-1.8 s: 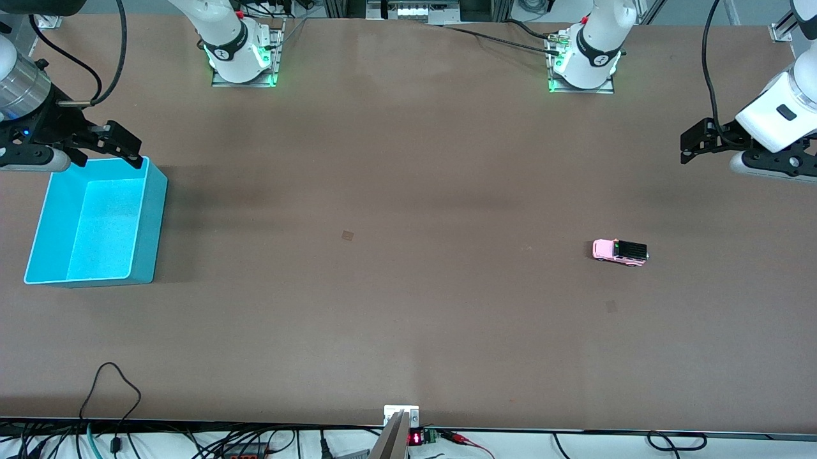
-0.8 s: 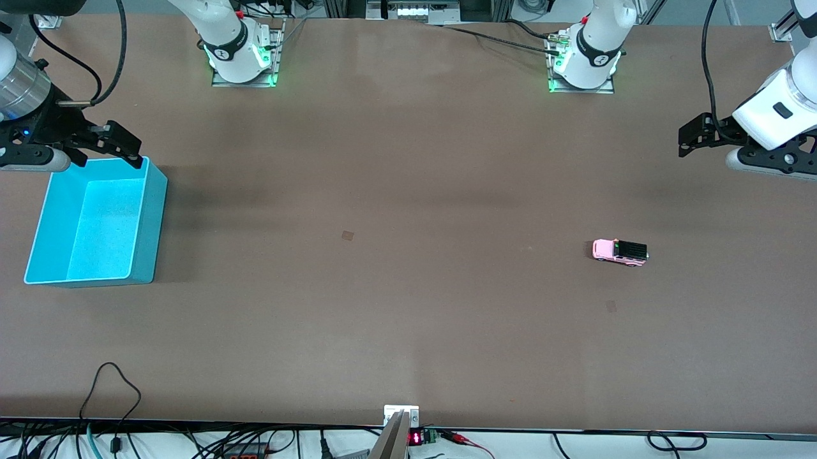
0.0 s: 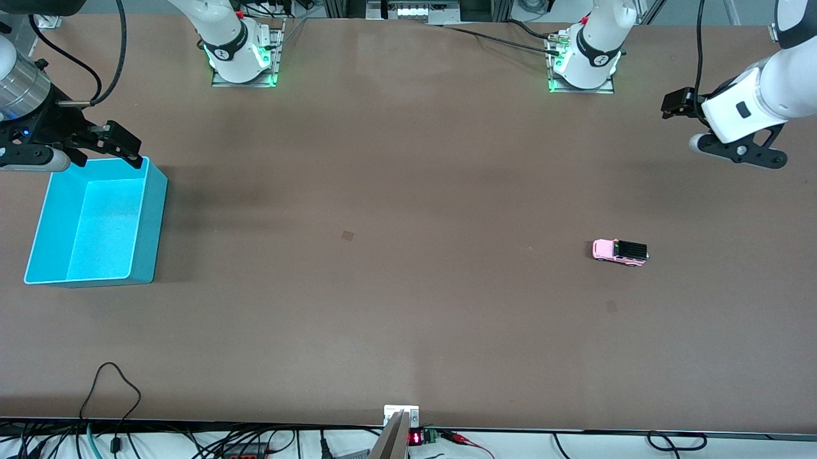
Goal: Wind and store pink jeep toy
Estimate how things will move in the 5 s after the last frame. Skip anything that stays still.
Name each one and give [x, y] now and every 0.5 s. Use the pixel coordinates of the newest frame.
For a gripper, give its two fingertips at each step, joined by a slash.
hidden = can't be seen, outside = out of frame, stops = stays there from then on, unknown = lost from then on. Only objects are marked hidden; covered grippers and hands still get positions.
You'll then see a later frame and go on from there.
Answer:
pink toy jeep with black roof: [620, 252] [620, 252] [620, 252] [620, 252] [620, 252] [620, 252] [620, 252] [632, 252] [671, 252] [700, 250] [702, 250]
robot's left gripper: [667, 114]/[714, 126] [667, 118]/[702, 147] [656, 170]/[672, 208] [649, 216]/[654, 253] [634, 229]/[636, 263] [626, 234]/[628, 264] [624, 242]/[627, 259] [627, 242]/[630, 259] [683, 242]/[687, 259] [707, 240]/[711, 257] [706, 241]/[711, 257]

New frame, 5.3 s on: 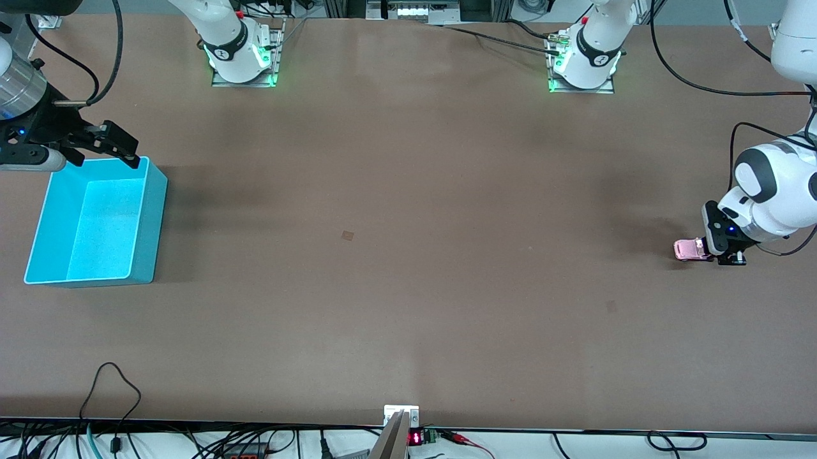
pink toy jeep with black roof: [702, 250] [698, 250] [677, 249] [634, 248] [569, 246] [494, 243] [420, 240] [360, 237] [306, 234] [268, 231] [260, 231]
robot's left gripper: [706, 241]/[710, 257] [705, 240]/[709, 258] [687, 231]/[690, 263] [690, 215]/[695, 250] [675, 197]/[694, 232] [661, 176]/[699, 204] [671, 172]/[722, 178] stops
robot's right gripper: [84, 162]/[135, 164] [84, 162]/[135, 164] [84, 162]/[134, 164] [84, 162]/[134, 164] [84, 162]/[134, 164] [84, 162]/[134, 164] [83, 162]/[133, 164] [83, 162]/[133, 164] [82, 162]/[132, 164] [96, 170]/[145, 168] [130, 195]/[170, 174]

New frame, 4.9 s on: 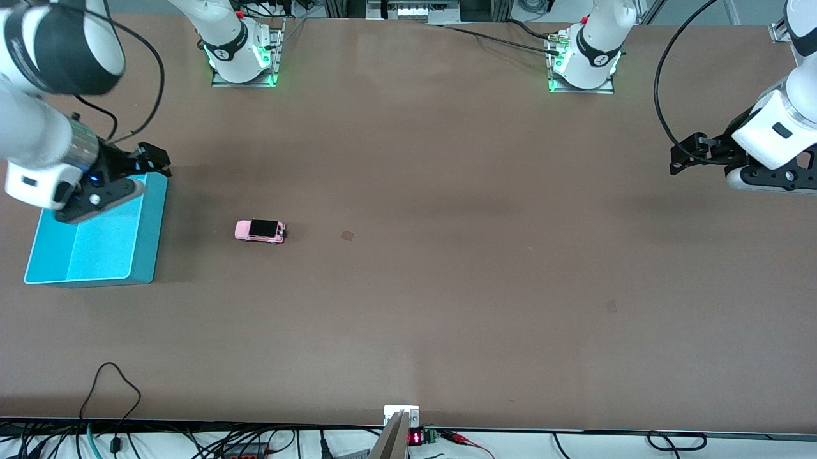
pink toy jeep with black roof: [260, 231] [260, 231] [260, 231] [260, 231] [260, 231] [260, 233] [245, 231] [203, 221] [154, 211] [113, 208] [106, 210]
robot's right gripper: [125, 192]/[167, 173] [169, 219]/[195, 187] [215, 239]/[231, 206] [238, 248]/[251, 217] [250, 249]/[262, 219] [251, 246]/[262, 218] [246, 238]/[254, 222] [197, 227]/[213, 214] [148, 211]/[168, 205] [92, 207]/[113, 204] [94, 212]/[113, 211]

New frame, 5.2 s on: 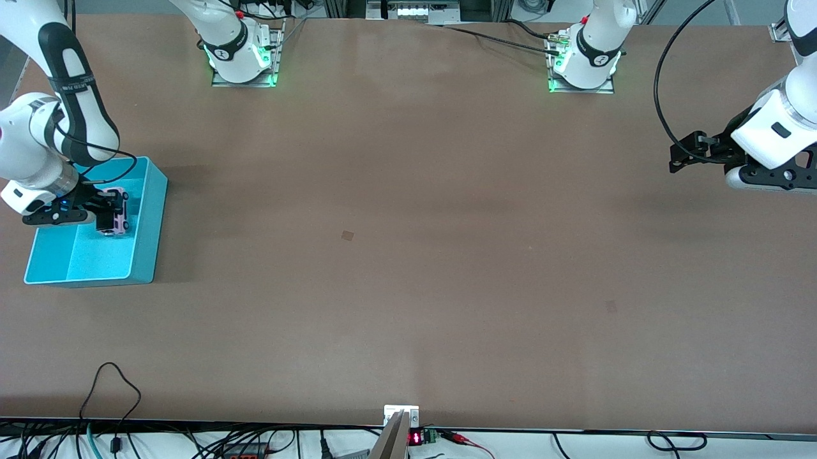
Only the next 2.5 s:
robot's right gripper: [101, 212]/[119, 211] [104, 211]/[127, 209] [81, 219]/[118, 216] [64, 218]/[106, 210] [79, 204]/[125, 197] [99, 167]/[147, 166]

